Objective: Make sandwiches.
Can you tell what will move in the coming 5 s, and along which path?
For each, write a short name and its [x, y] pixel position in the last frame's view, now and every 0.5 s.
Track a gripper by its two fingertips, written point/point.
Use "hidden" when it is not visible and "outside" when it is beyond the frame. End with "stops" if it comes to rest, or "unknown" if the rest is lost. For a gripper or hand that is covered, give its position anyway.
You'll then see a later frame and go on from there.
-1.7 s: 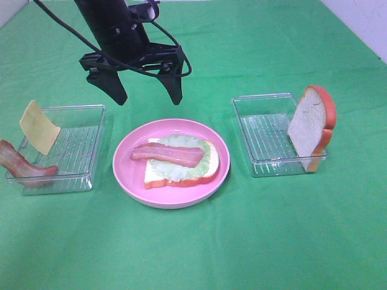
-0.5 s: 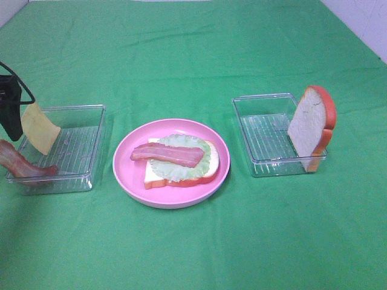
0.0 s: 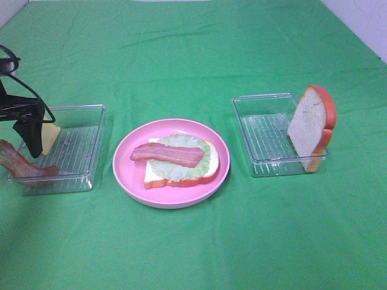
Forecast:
bacon strip: [23, 166] [23, 166] [23, 166] [24, 166] [26, 162] [24, 130] [102, 81] [177, 92] [200, 125] [193, 140] [182, 146]
left gripper: [0, 157]/[36, 157] [0, 160]/[31, 160] [0, 162]/[26, 163] [2, 163]/[10, 163] [1, 157]/[8, 157] [6, 125]/[12, 124] [84, 77]/[90, 75] [164, 88]/[170, 85] [197, 125]/[203, 122] [184, 140]/[190, 138] [162, 144]/[171, 143]

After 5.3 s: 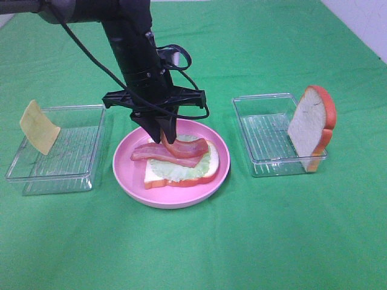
bacon strip: [181, 147] [172, 150] stops
yellow cheese slice: [39, 127] [39, 127] [39, 127] [39, 127] [39, 127] [39, 127] [39, 127] [39, 127] [40, 128] [39, 112] [83, 75]
left gripper: [158, 143]/[172, 144] [129, 133]/[181, 138] [90, 82]/[143, 87] [0, 70]/[42, 71] [0, 98]/[36, 97] [2, 118]/[50, 114] [12, 125]/[46, 123] [18, 126]/[41, 124] [28, 124]/[32, 124] [28, 108]/[32, 108] [73, 72]/[77, 71]

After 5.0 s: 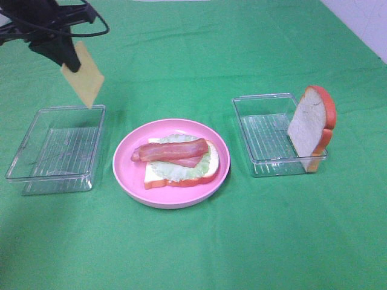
yellow cheese slice: [83, 75] [153, 89] [203, 124] [200, 140] [188, 145] [181, 150] stops
left gripper: [73, 72]/[77, 71] [145, 86]/[150, 84] [198, 122]/[203, 120] [191, 137]/[196, 136] [170, 139]/[183, 139] [148, 134]/[184, 139] [79, 91]/[127, 95] [14, 51]/[74, 54] outside outside outside

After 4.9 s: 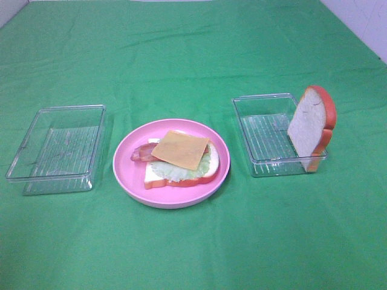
right gripper: outside outside outside outside outside outside outside outside [317, 88]/[377, 93] [297, 105]/[345, 110] [310, 118]/[332, 118]

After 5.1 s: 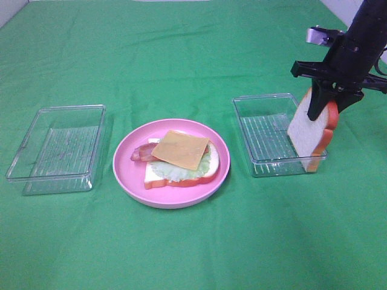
white bread slice: [313, 127] [314, 122] [278, 81] [220, 78] [186, 115] [171, 137] [175, 142] [178, 146] stops
right gripper: [311, 120]/[330, 120] [314, 115]/[331, 115] [283, 72]/[298, 77] [228, 69]/[240, 79] [194, 106]/[205, 116] [189, 121]/[205, 130] [218, 111]/[247, 119] [245, 101]/[287, 109] outside outside outside

